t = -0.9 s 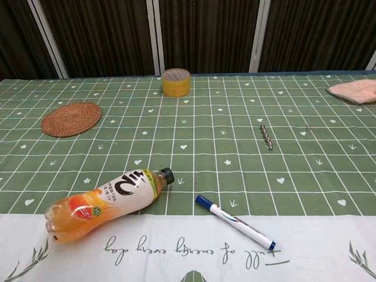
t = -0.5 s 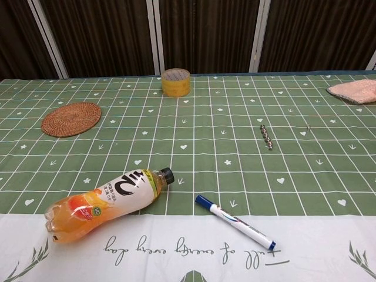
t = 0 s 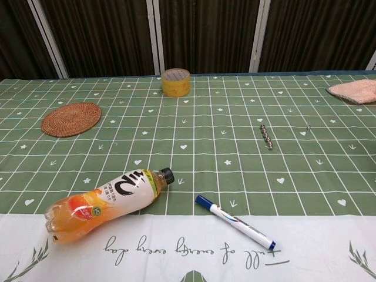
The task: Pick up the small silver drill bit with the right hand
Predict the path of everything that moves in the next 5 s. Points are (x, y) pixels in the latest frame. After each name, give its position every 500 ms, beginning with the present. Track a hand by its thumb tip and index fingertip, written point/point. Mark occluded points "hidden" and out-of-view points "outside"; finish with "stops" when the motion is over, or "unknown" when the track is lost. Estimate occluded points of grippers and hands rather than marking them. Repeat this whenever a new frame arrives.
right robot hand: outside (337, 115)/(327, 45) (283, 128)/(283, 73) (265, 142)/(269, 90) (264, 149)/(270, 100) (270, 146)/(278, 99) (276, 142)/(285, 96) (278, 135)/(284, 96) (276, 136)/(280, 116) (278, 137)/(283, 123) (278, 138)/(283, 125)

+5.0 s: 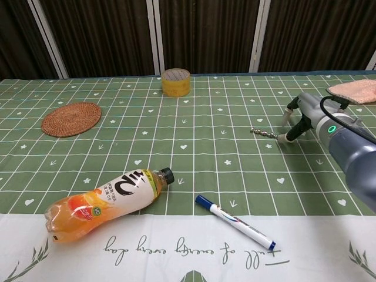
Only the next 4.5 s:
silver magnetic bead chain: (267, 135) (267, 135) (268, 134) (267, 134) (267, 134) (265, 130) (282, 113) (295, 105) (305, 105) (311, 109)
right robot hand: (278, 138)/(283, 125) (280, 141)/(286, 133) (281, 138)/(285, 133) (280, 136)/(281, 130) (279, 139)/(282, 133) (277, 135)/(280, 129) (285, 108)/(287, 103) (297, 99)/(299, 94) (309, 98)/(311, 93) (314, 102)/(317, 96)

